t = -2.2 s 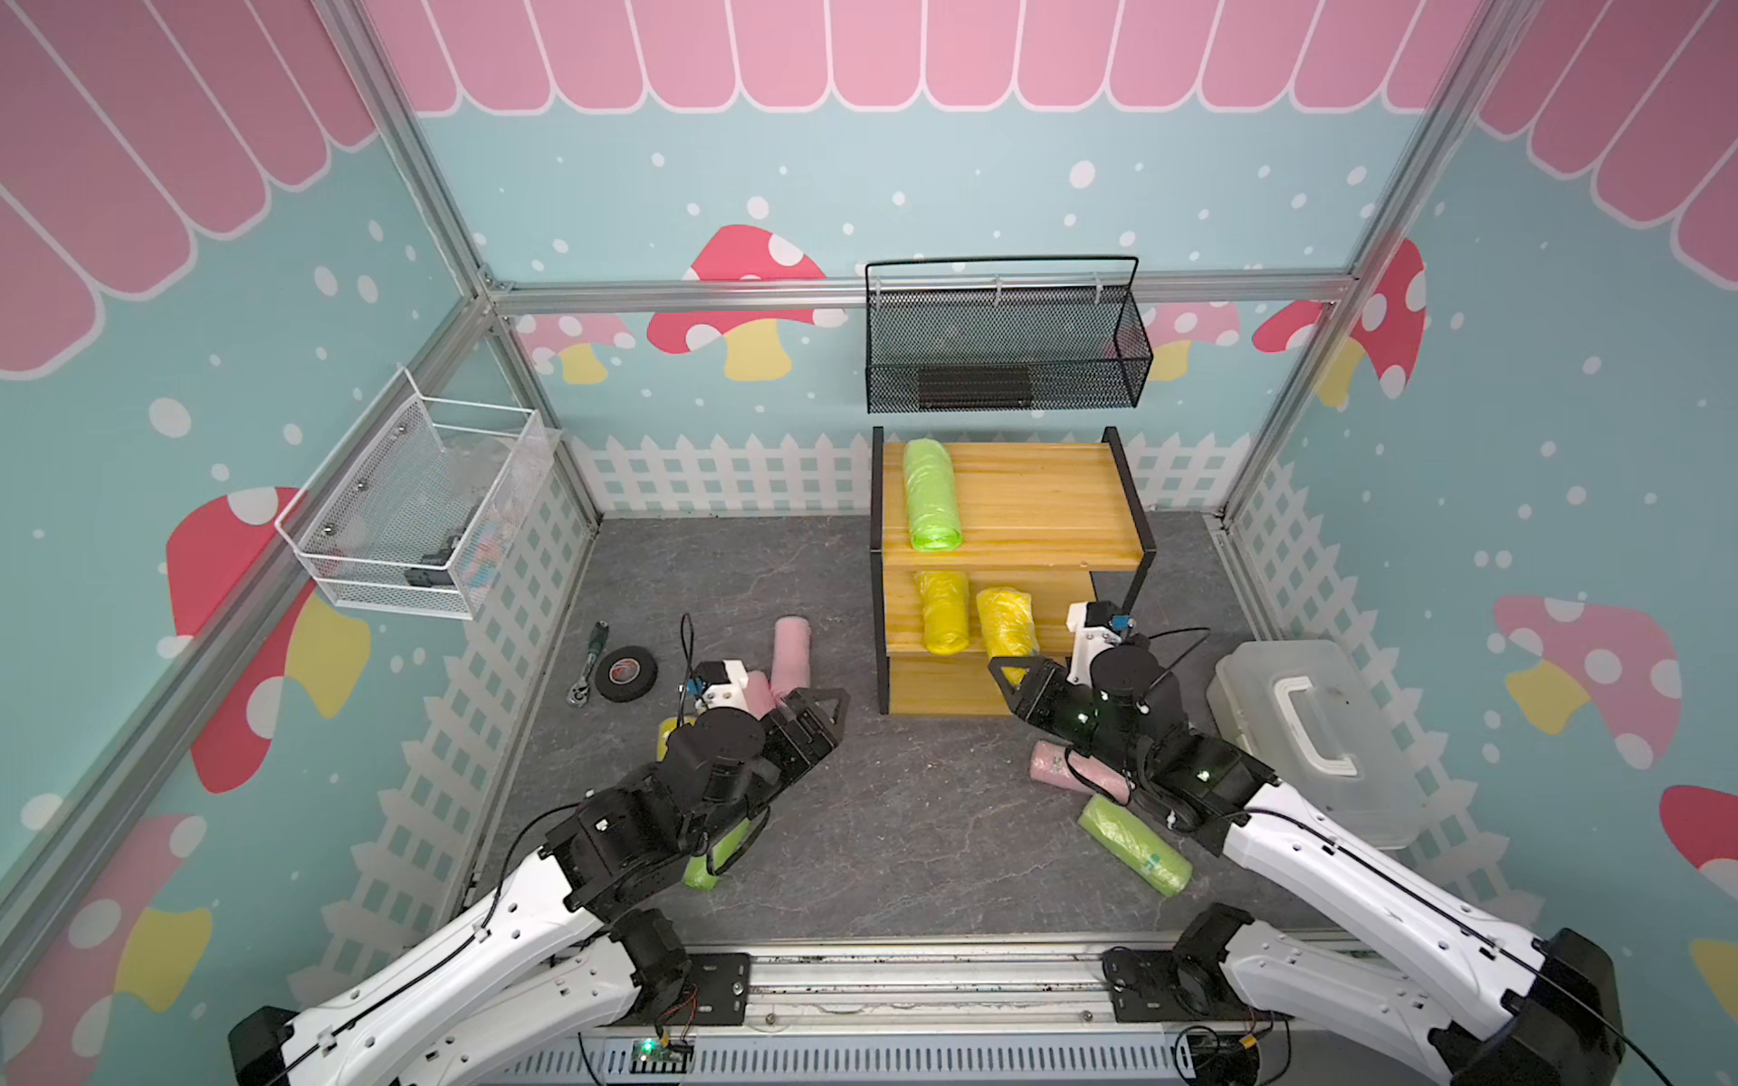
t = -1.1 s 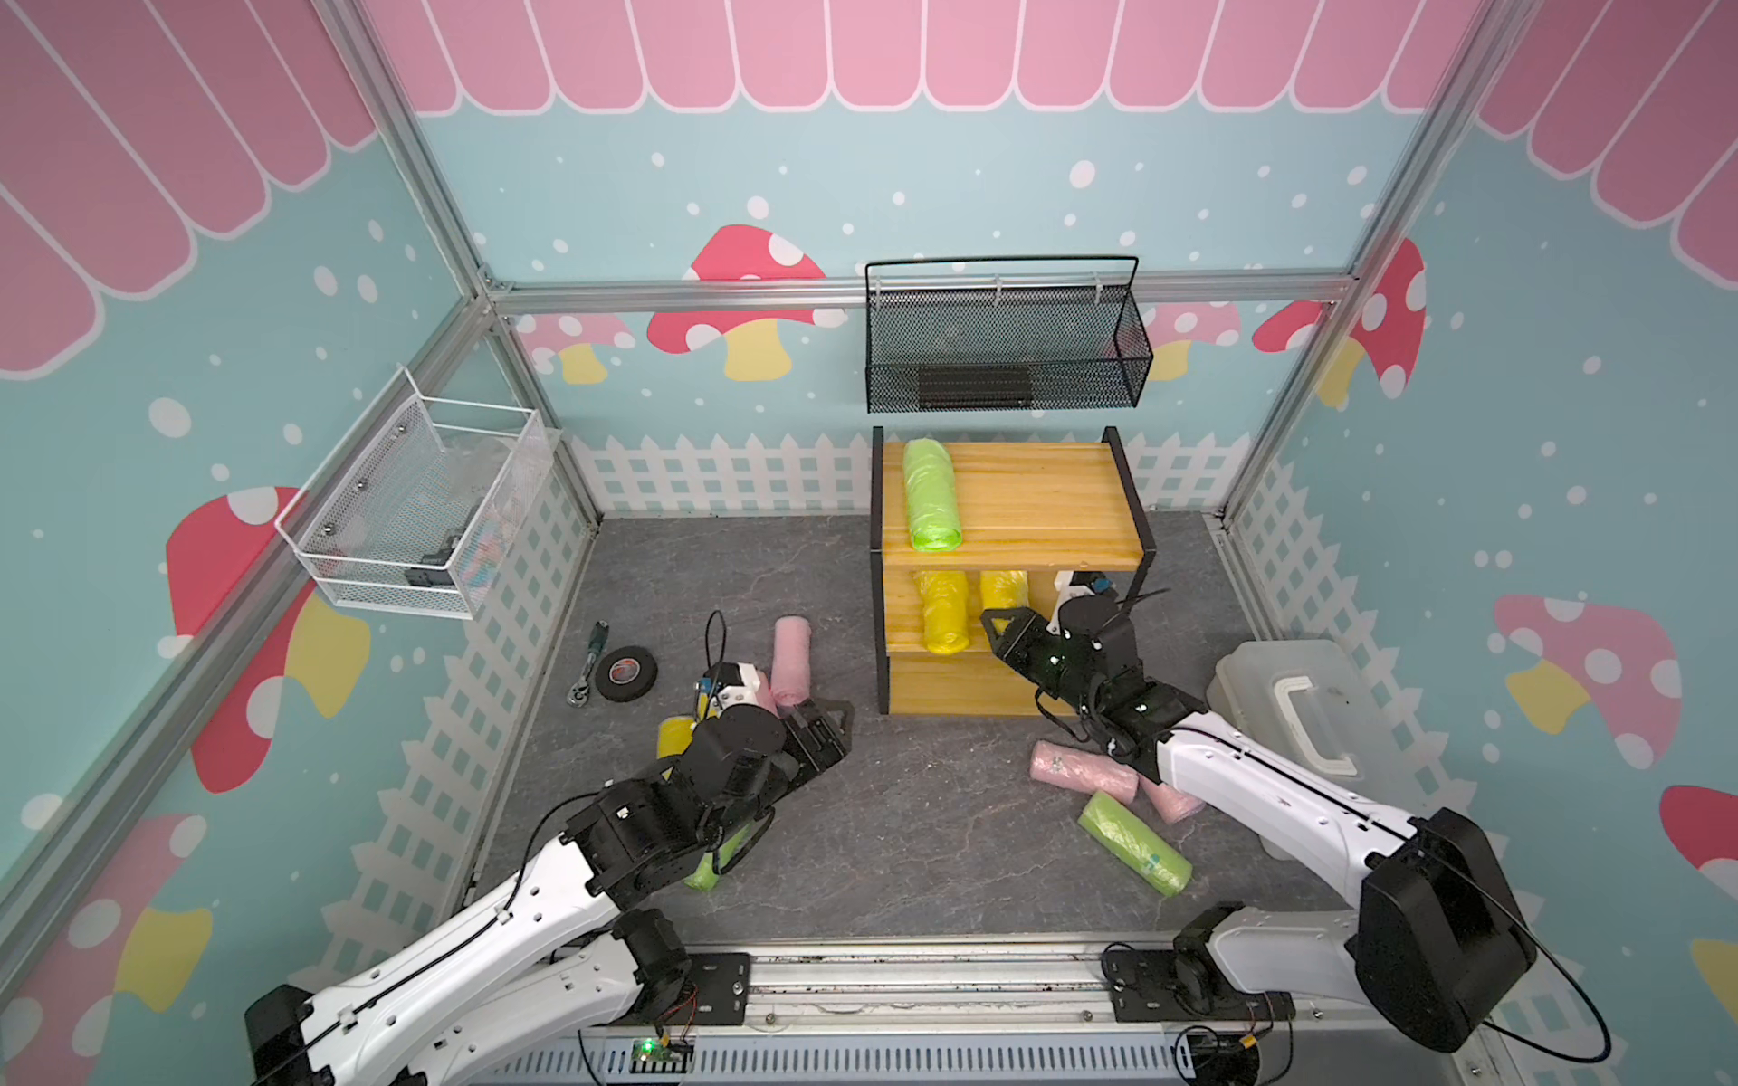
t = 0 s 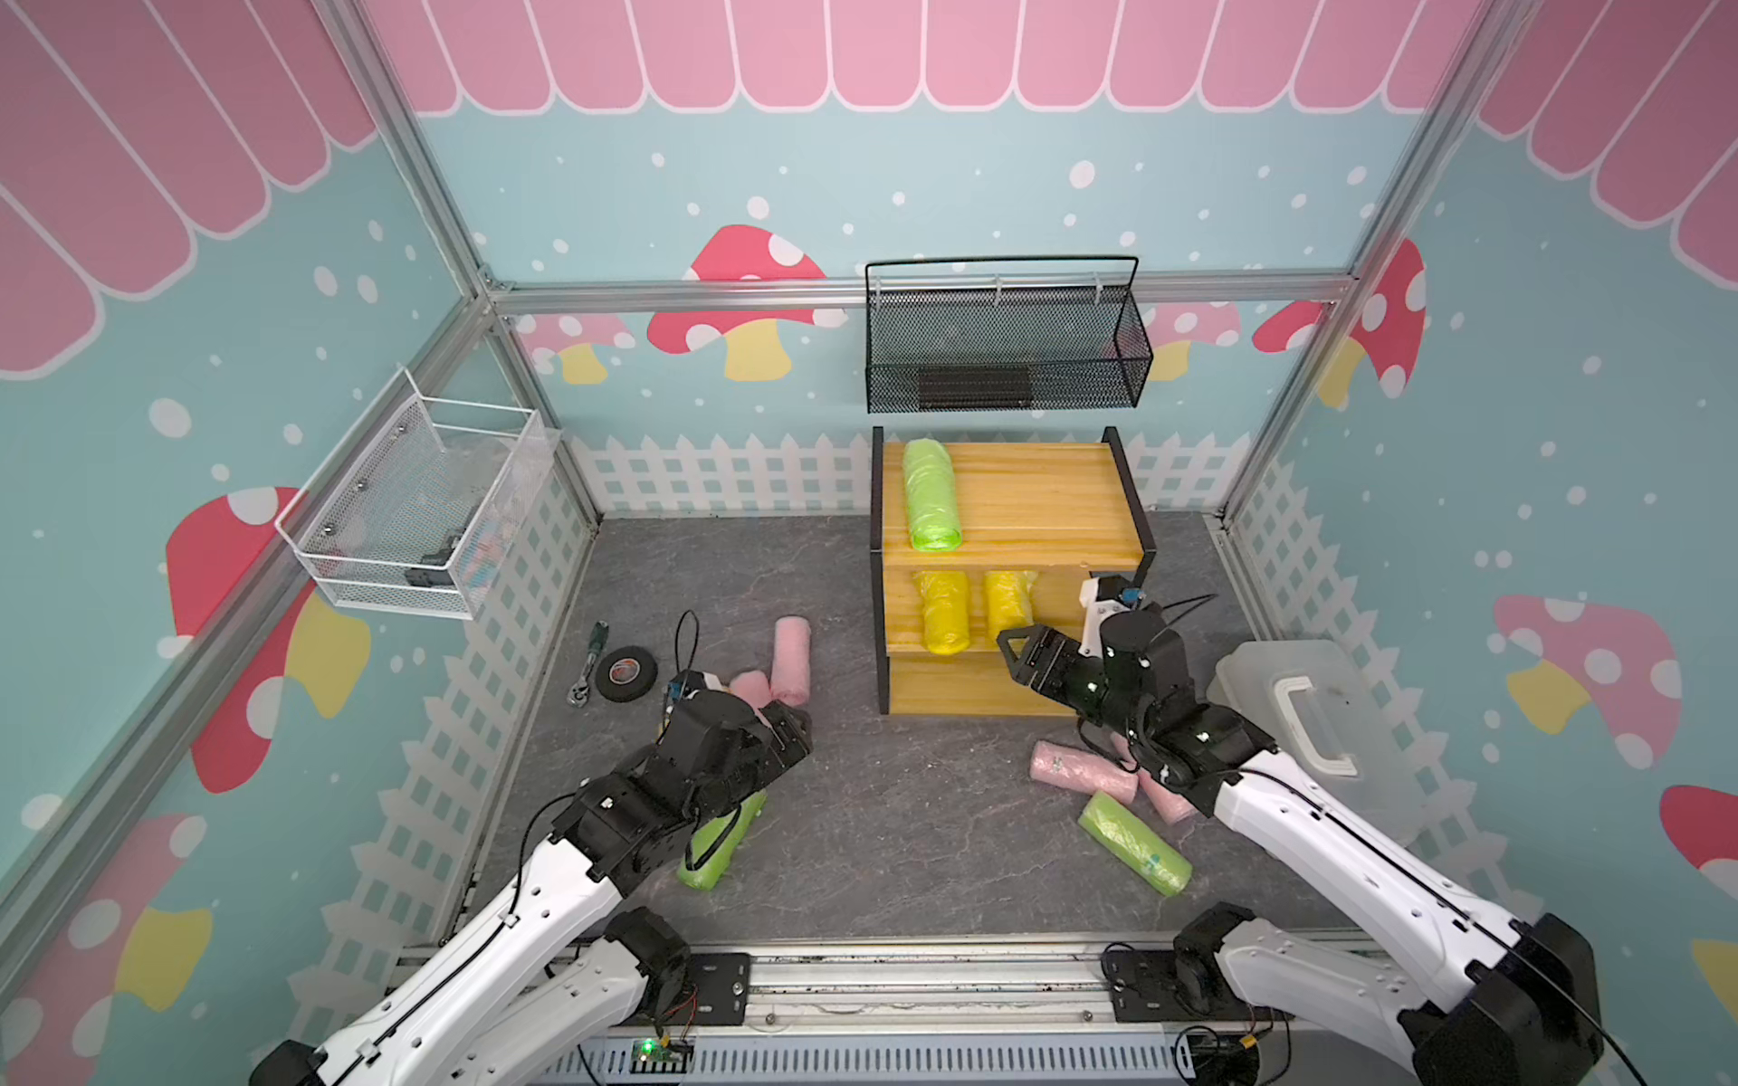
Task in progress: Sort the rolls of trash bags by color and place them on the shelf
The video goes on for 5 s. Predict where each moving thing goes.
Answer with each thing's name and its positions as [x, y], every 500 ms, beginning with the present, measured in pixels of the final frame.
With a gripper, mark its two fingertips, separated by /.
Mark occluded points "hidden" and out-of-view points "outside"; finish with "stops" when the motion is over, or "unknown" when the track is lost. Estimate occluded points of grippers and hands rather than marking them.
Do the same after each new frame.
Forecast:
pink trash bag roll: [760, 719] [760, 719] [760, 719] [760, 719] [760, 719] [760, 719] [760, 719] [758, 725] [777, 749] [801, 752] [809, 744]
robot's left gripper: [751, 761]/[808, 719] [731, 731]/[789, 692] [741, 701]/[789, 679] [732, 696]/[776, 679] [727, 697]/[768, 681] [735, 701]/[771, 687] [747, 699]/[767, 691] [741, 692]/[758, 682] [755, 716]/[767, 703] [778, 719]/[788, 704] [783, 712]/[791, 696]
robot's right gripper: [1001, 635]/[1040, 654] [1040, 679]/[1080, 686] [1058, 731]/[1099, 734] [1058, 750]/[1101, 754] [1055, 756]/[1098, 761] [1055, 762]/[1097, 768] [1058, 765]/[1099, 771] [1066, 754]/[1111, 756] [973, 743]/[1019, 726] [860, 761]/[907, 735] [817, 778]/[866, 757]

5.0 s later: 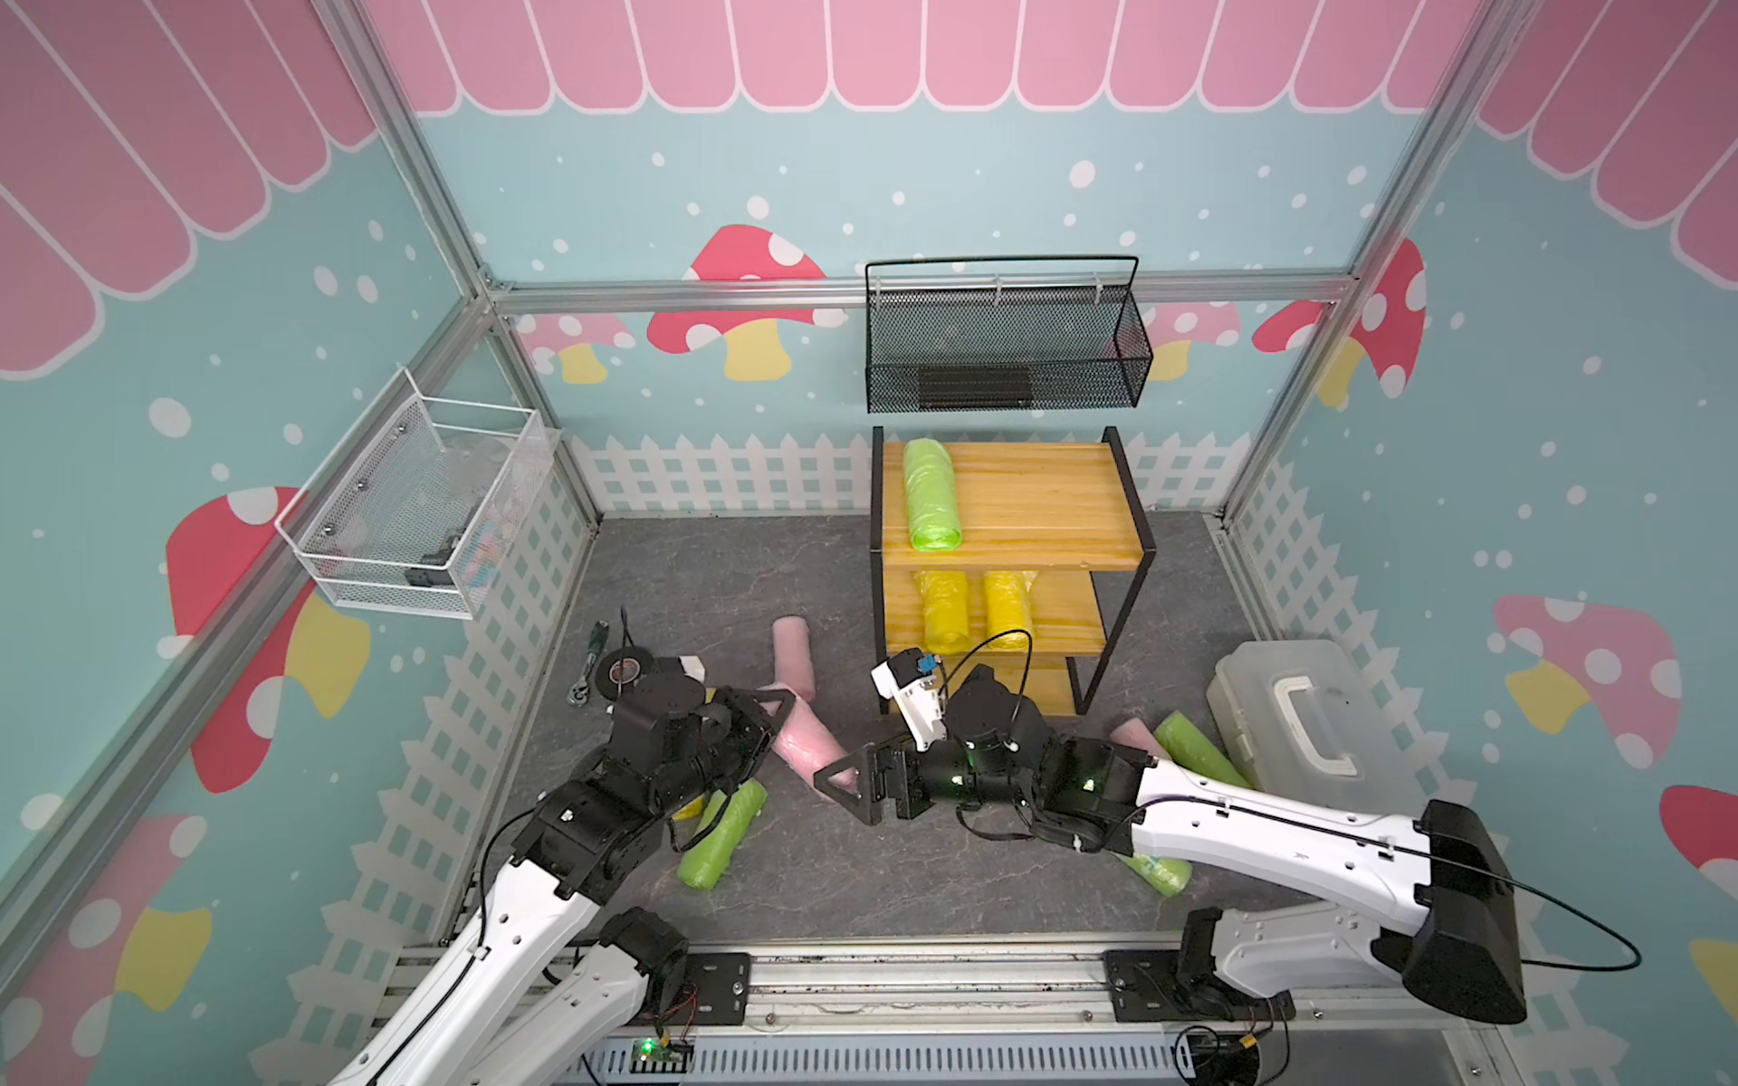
pink trash bag roll: [809, 744] [808, 742] [807, 743] [824, 763] [861, 773] [889, 737] [917, 701] [929, 678] stops
robot's left gripper: [783, 712]/[791, 696] [785, 714]/[793, 698] [785, 713]/[793, 698] [777, 733]/[801, 686] [764, 744]/[803, 698] stops
robot's right gripper: [817, 778]/[866, 757] [805, 772]/[843, 760] [806, 770]/[833, 763] [816, 781]/[832, 779] [891, 806]/[907, 810] [934, 749]/[944, 757] [926, 702]/[932, 714] [929, 680]/[933, 693] [918, 678]/[921, 692] [922, 669]/[924, 695] [939, 674]/[943, 704]

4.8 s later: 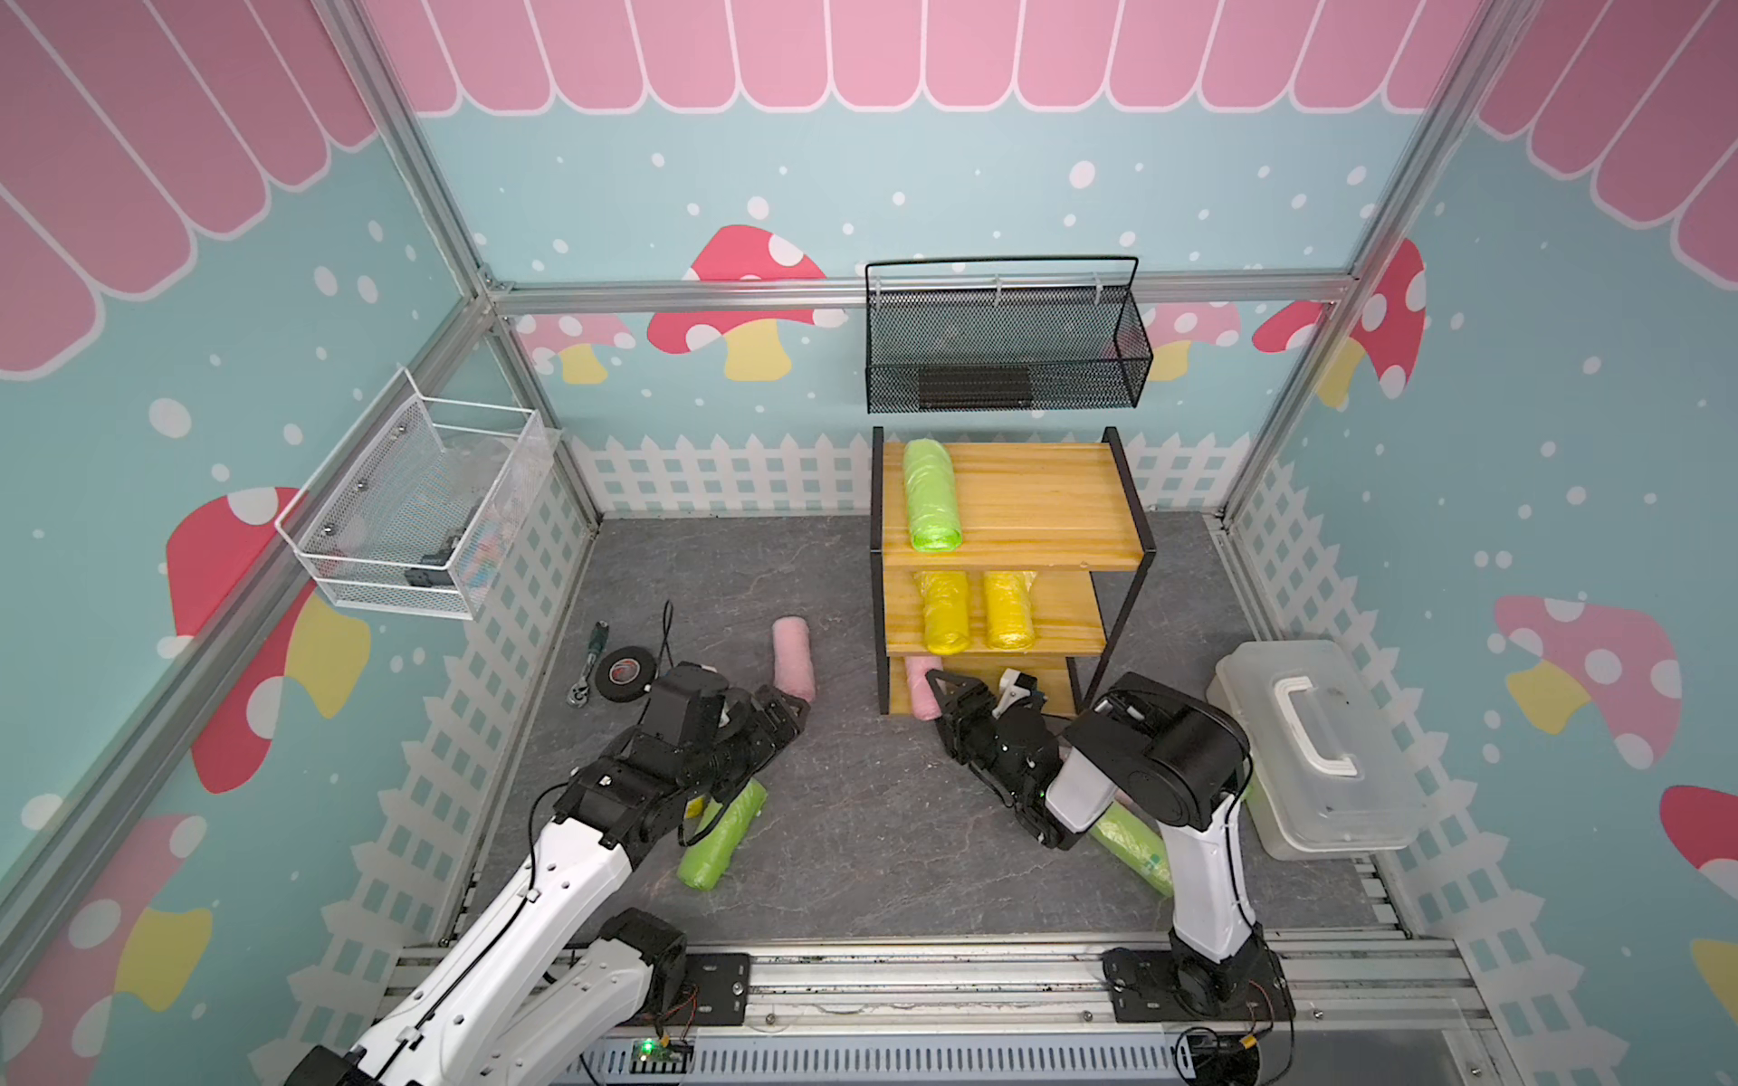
pink trash bag roll: [790, 660] [790, 660] [790, 660] [790, 660] [790, 660] [790, 660] [790, 660] [790, 672] [784, 696] [801, 730] [832, 759]
robot's left gripper: [758, 754]/[806, 706] [759, 754]/[809, 709] [756, 753]/[807, 708] [751, 752]/[802, 711] [746, 746]/[796, 706] [746, 658]/[796, 632] [754, 646]/[806, 629] [764, 644]/[804, 633] [775, 648]/[792, 642] [792, 701]/[810, 692] [819, 730]/[834, 717]
robot's right gripper: [932, 672]/[935, 701] [940, 672]/[947, 702] [949, 670]/[967, 698] [948, 690]/[971, 711] [958, 706]/[986, 712] [1013, 771]/[1044, 768] [1027, 799]/[1060, 795] [1023, 804]/[1057, 800] [1043, 801]/[1081, 799] [1072, 785]/[1129, 766] [983, 783]/[1027, 764]

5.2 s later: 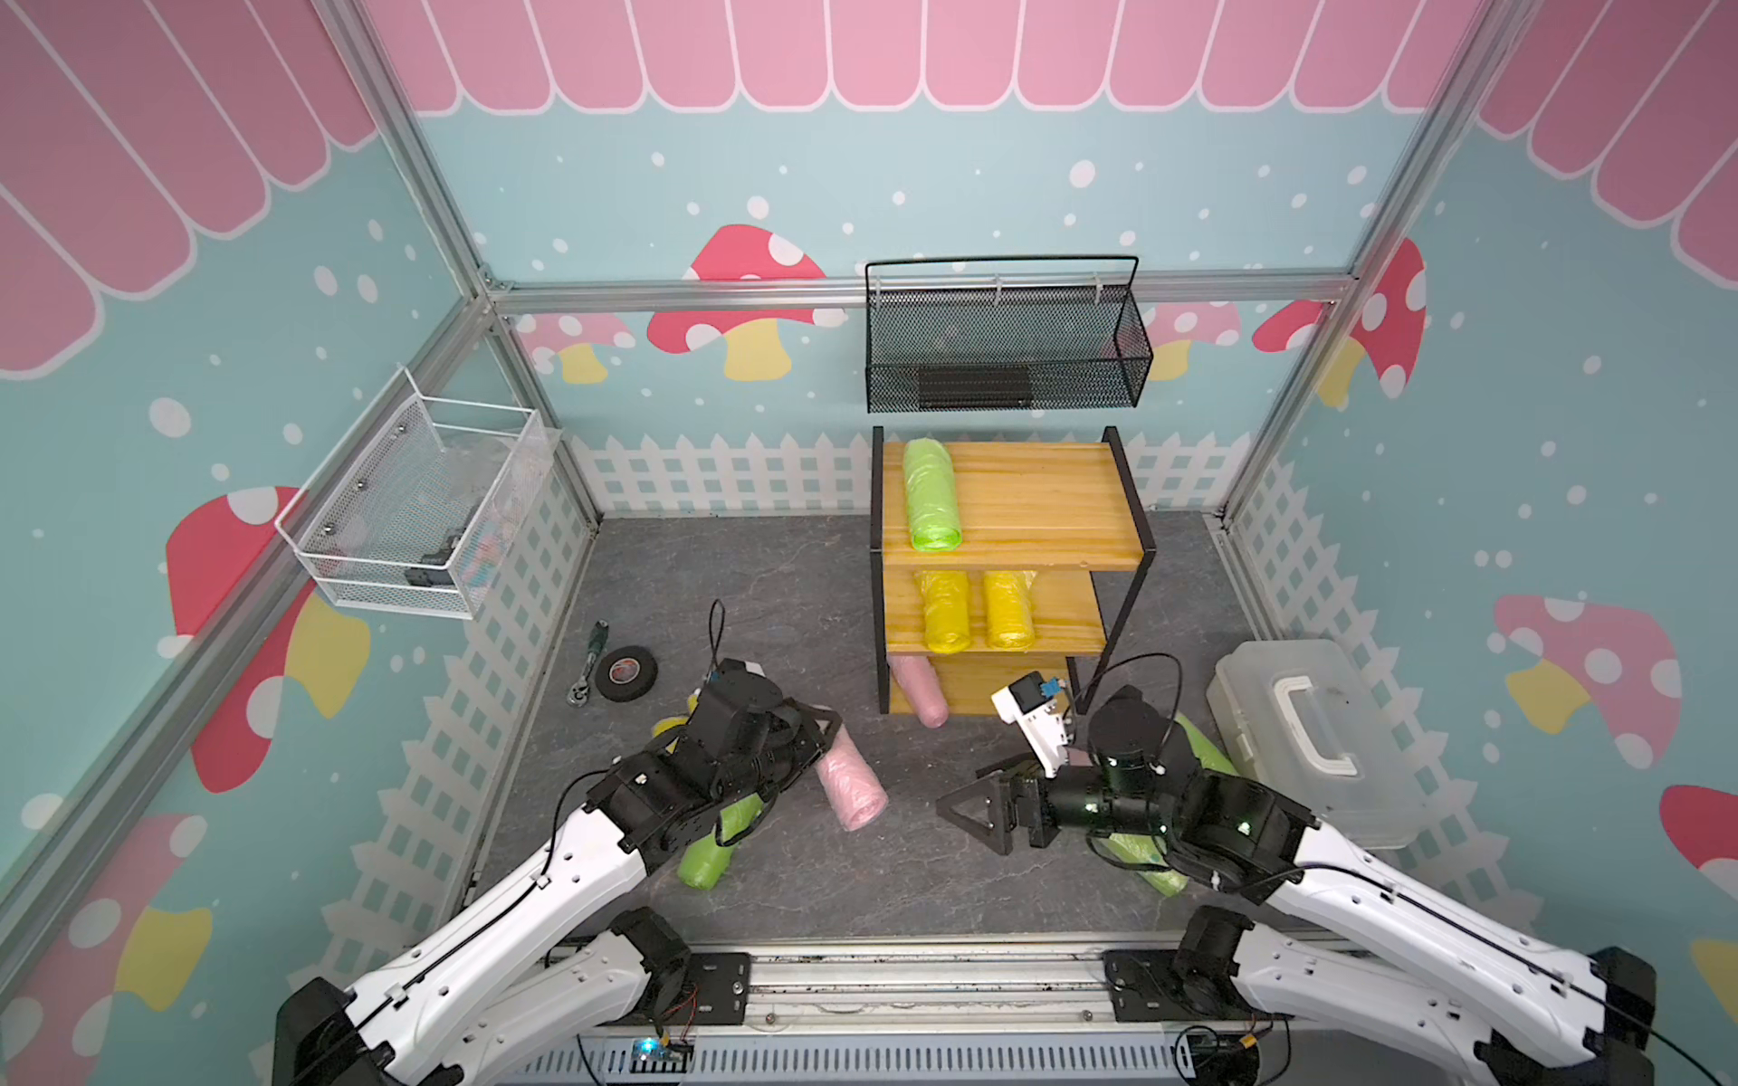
pink trash bag roll: [844, 771] [858, 771] [861, 771] [867, 767] [880, 766] [955, 739] [980, 700] [969, 690] [963, 687] stops
robot's left gripper: [823, 735]/[837, 720] [839, 740]/[852, 724] [841, 738]/[853, 721] [842, 734]/[853, 717] [832, 751]/[866, 700] [810, 761]/[851, 710] [806, 765]/[849, 716] stops
robot's right gripper: [939, 804]/[977, 779] [863, 810]/[906, 783] [853, 801]/[896, 782] [857, 798]/[888, 788] [882, 794]/[895, 791] [952, 765]/[963, 768] [972, 723]/[981, 727] [963, 710]/[971, 713] [960, 704]/[969, 708] [954, 696]/[978, 707] [968, 697]/[995, 707]

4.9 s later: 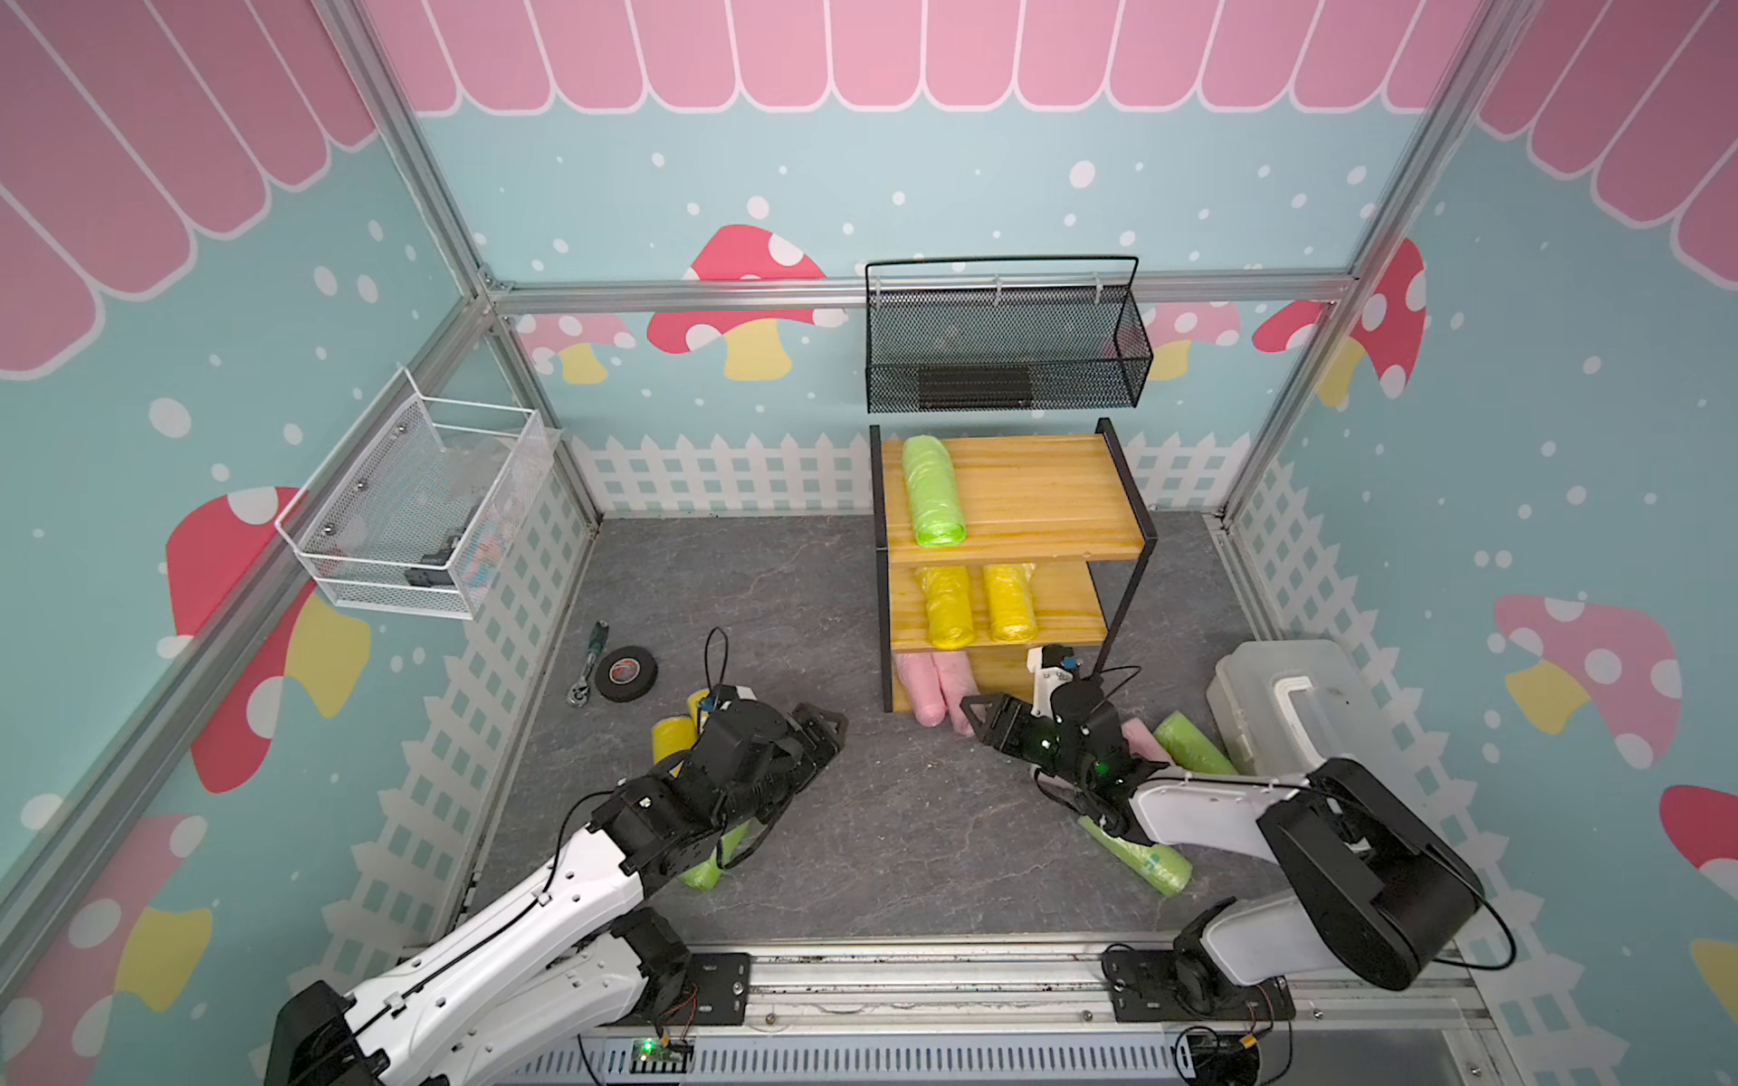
green trash bag roll: [722, 828] [722, 828] [722, 828] [722, 828] [722, 828] [722, 828] [732, 834] [744, 840] [753, 847] [761, 850] [776, 840]
robot's left gripper: [799, 770]/[844, 721] [778, 778]/[828, 731] [762, 795]/[818, 751] [728, 801]/[787, 756] [701, 812]/[765, 776] [706, 800]/[768, 777] [705, 813]/[760, 794] [726, 819]/[782, 798] [737, 825]/[789, 801] [745, 840]/[794, 823] [763, 834]/[792, 824]
robot's right gripper: [963, 701]/[990, 711] [988, 716]/[999, 720] [966, 730]/[973, 733] [959, 712]/[970, 717] [962, 711]/[990, 717] [987, 742]/[1018, 742] [995, 752]/[1027, 752] [1000, 760]/[1034, 761] [1003, 763]/[1037, 764] stops

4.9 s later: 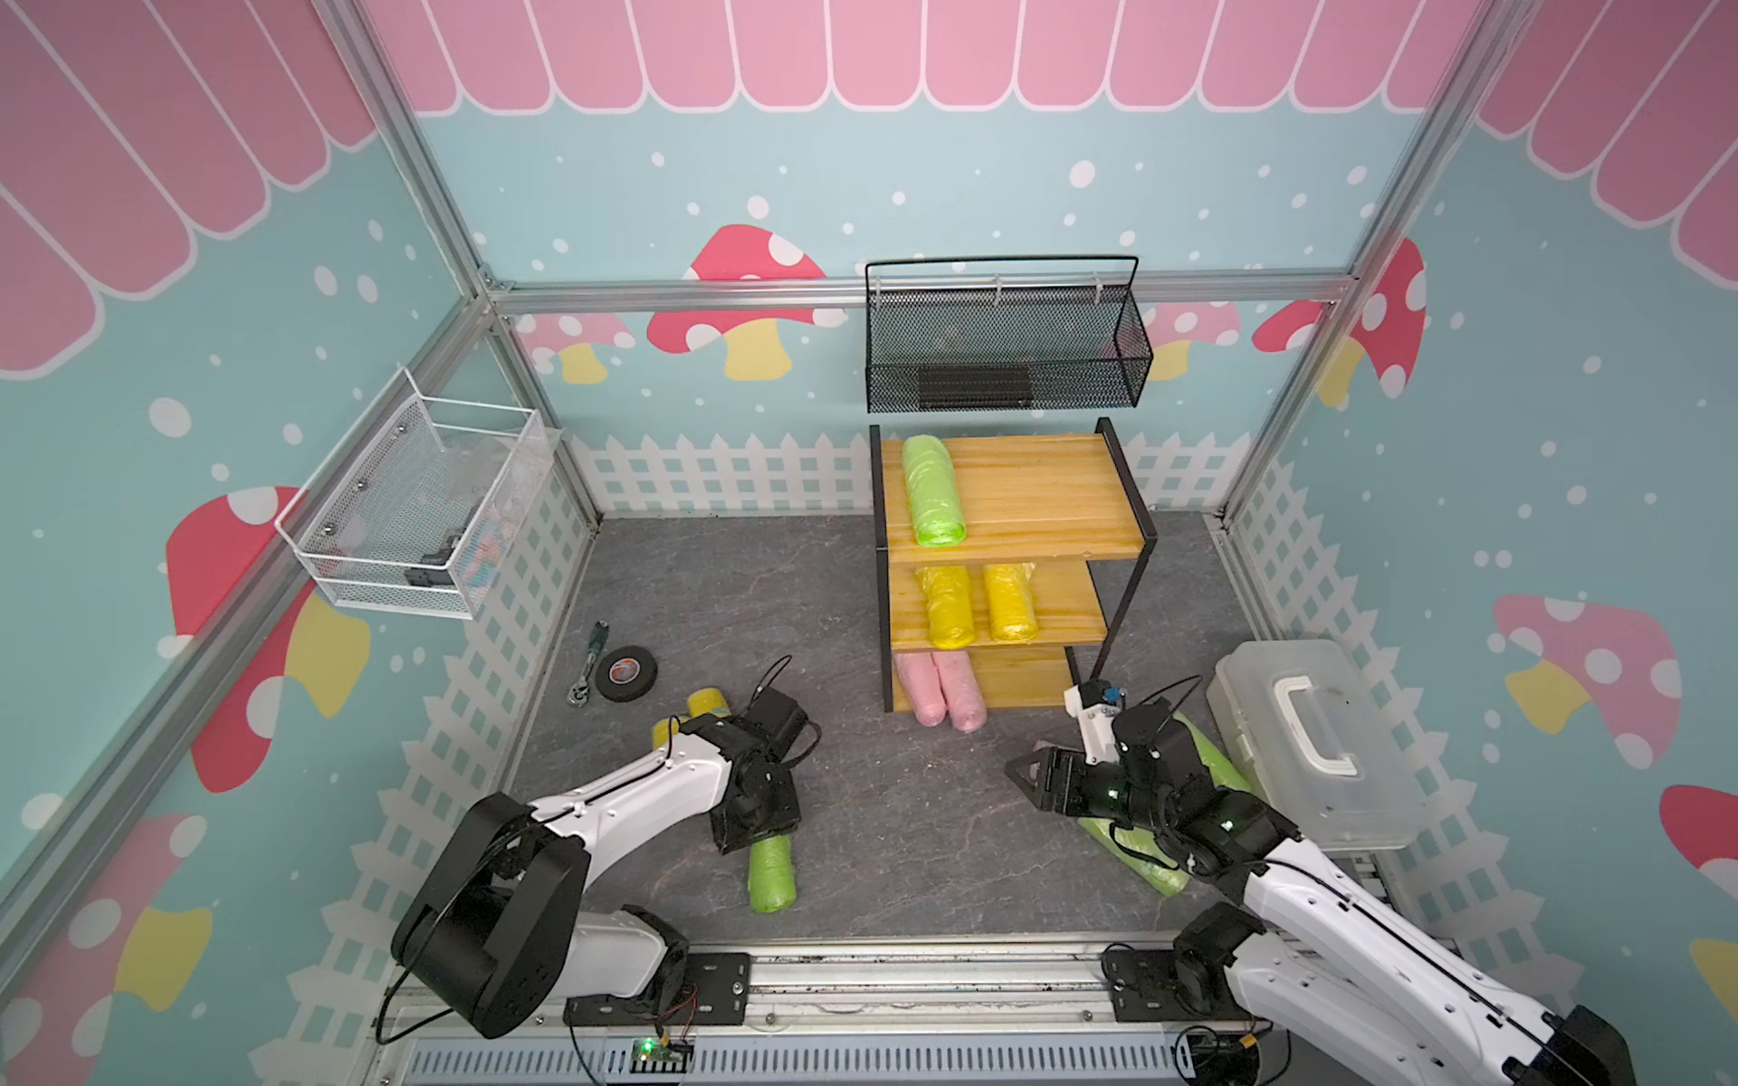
green trash bag roll: [769, 850] [807, 801] [820, 776] [817, 768] [812, 766] [809, 763] [821, 740] [862, 633] [948, 485] [986, 443] [987, 463]
robot's left gripper: [756, 837]/[787, 827] [795, 784]/[817, 769] [807, 761]/[820, 741] [802, 756]/[810, 734] [796, 752]/[802, 730] [795, 751]/[801, 729] [781, 767]/[797, 705] [692, 774]/[733, 718] [692, 778]/[750, 730] stops
robot's right gripper: [1007, 768]/[1041, 771] [984, 748]/[1025, 745] [907, 812]/[943, 781] [832, 816]/[874, 768] [812, 826]/[856, 774] [815, 804]/[847, 772] [826, 790]/[846, 771] [872, 652]/[894, 641] [964, 474]/[985, 472] [996, 476]/[1018, 478] [991, 493]/[1013, 495]

